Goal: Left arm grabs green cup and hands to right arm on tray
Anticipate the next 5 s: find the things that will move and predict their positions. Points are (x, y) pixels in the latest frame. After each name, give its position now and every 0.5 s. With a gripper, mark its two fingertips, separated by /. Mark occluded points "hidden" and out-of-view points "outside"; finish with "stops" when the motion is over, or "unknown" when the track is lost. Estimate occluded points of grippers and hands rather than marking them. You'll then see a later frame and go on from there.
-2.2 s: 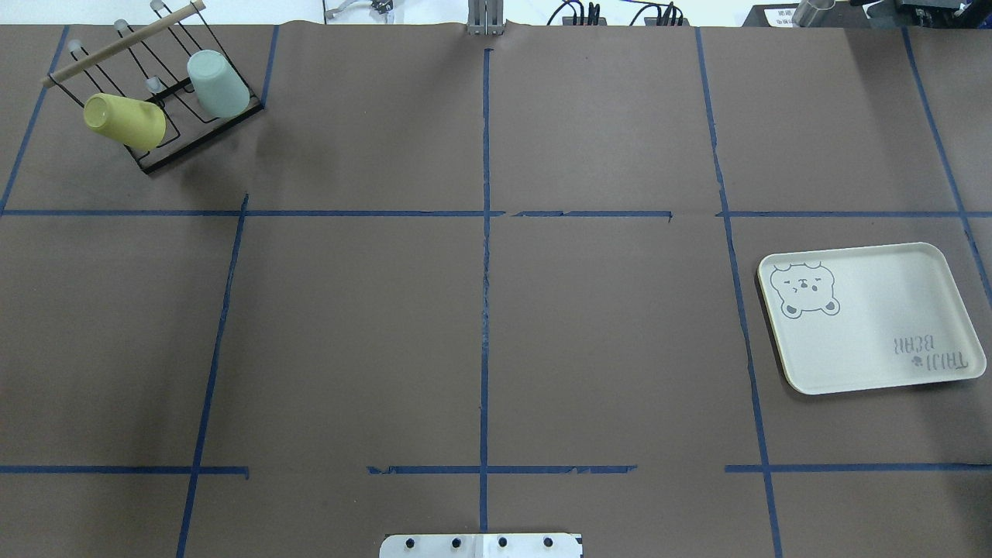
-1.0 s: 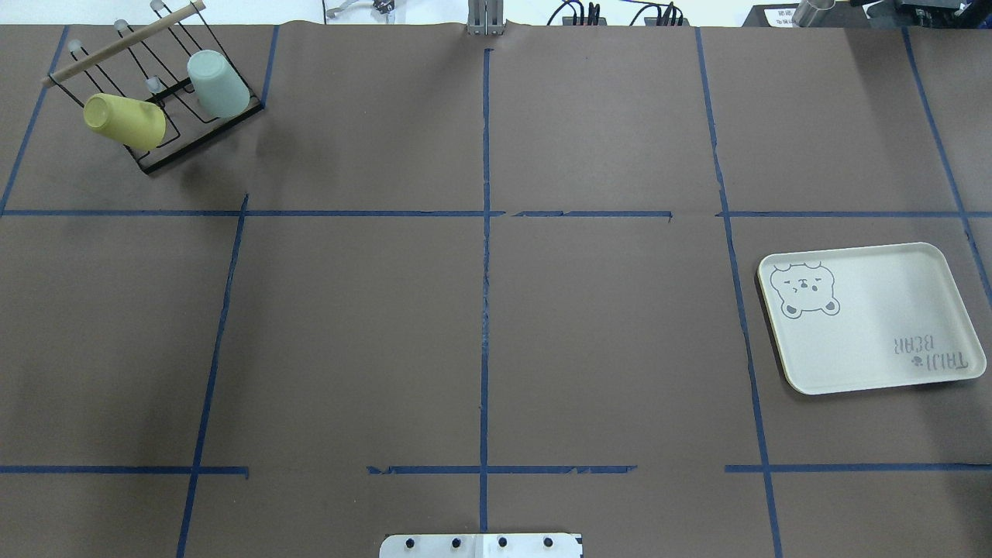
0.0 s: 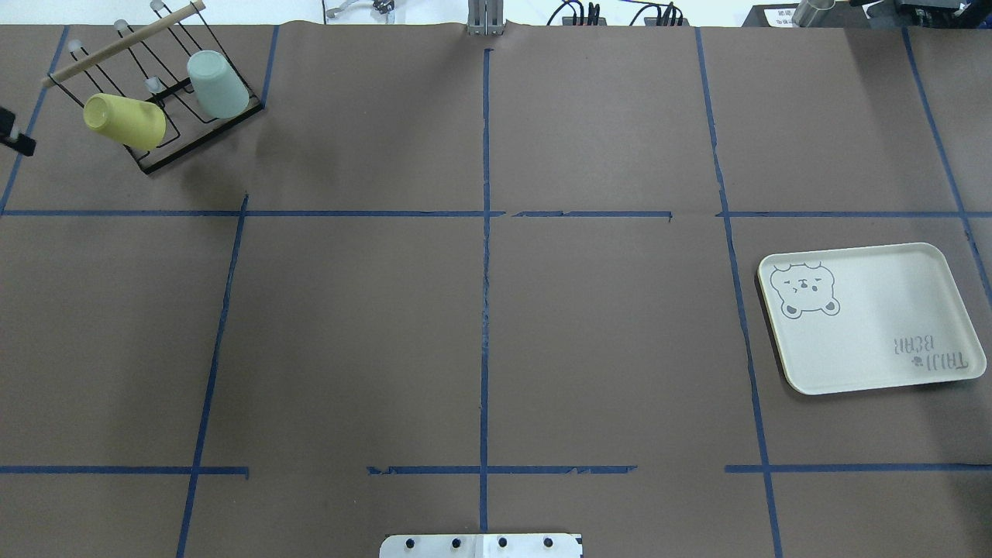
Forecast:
pale green cup: (219, 84) (219, 84) (219, 84) (219, 84) (219, 84) (219, 80) (187, 39) (252, 101) (408, 204) (500, 248) (510, 291)
robot's left gripper: outside/(28, 156) (89, 103)/(153, 96) (155, 70)/(218, 67) (176, 62)/(237, 60) (186, 76)/(244, 76) (194, 80)/(241, 81) (134, 15)/(185, 20) (216, 96)/(266, 91) (387, 216)/(428, 195) (486, 267)/(516, 234) (511, 311)/(519, 274)
robot's right gripper: outside outside outside outside outside outside outside outside (823, 254)/(863, 259) (691, 247)/(723, 274) (633, 288)/(641, 323)

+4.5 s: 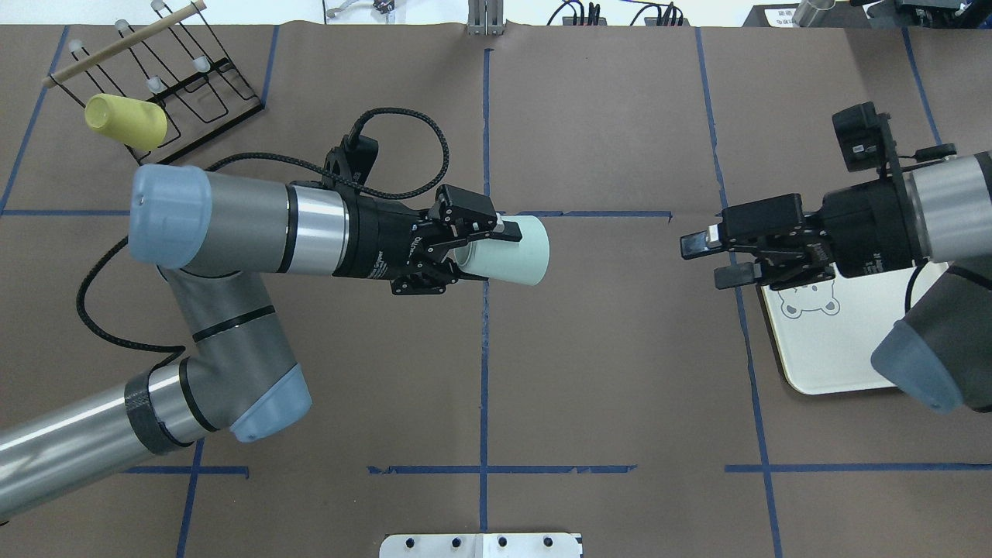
pale green cup: (504, 250) (510, 293) (518, 329) (532, 349) (548, 345) (548, 344) (540, 353) (538, 355) (569, 317) (659, 240) (776, 203)
robot's left gripper: (488, 269)/(517, 235) (511, 315)/(518, 278) (522, 359)/(518, 316) (535, 377)/(532, 333) (557, 373)/(555, 328) (558, 366)/(554, 320) (554, 356)/(550, 311) (500, 316)/(487, 255) (473, 272)/(459, 209) (430, 200)/(438, 143) (381, 213)/(426, 177)
robot's right gripper: (686, 250)/(716, 277) (631, 290)/(637, 325) (605, 308)/(606, 344) (574, 310)/(579, 346) (552, 313)/(559, 349) (537, 328)/(542, 348) (536, 338)/(538, 345) (538, 341)/(538, 343) (557, 310)/(558, 312) (654, 198)/(655, 200) (768, 178)/(769, 180)

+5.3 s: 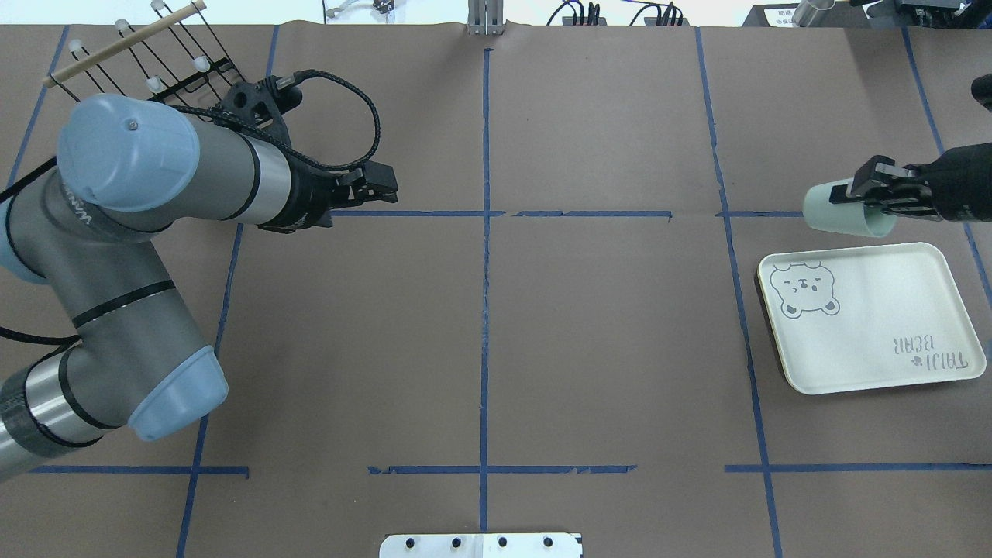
pale green cup: (849, 208) (912, 274) (933, 305) (919, 306) (904, 308) stops
robot's left gripper: (331, 218)/(390, 196) (242, 220)/(313, 221) (205, 226)/(279, 232) (198, 231)/(274, 237) (199, 232)/(274, 238) (200, 232)/(275, 238) (195, 233)/(270, 239) (130, 244)/(204, 260) outside/(31, 266) outside outside
robot's right gripper: (832, 197)/(834, 199) (915, 278)/(917, 277) (888, 309)/(890, 309) (868, 309)/(870, 308) (867, 307)/(870, 307) (871, 311)/(875, 310) (864, 304)/(901, 296) (975, 271)/outside outside outside outside

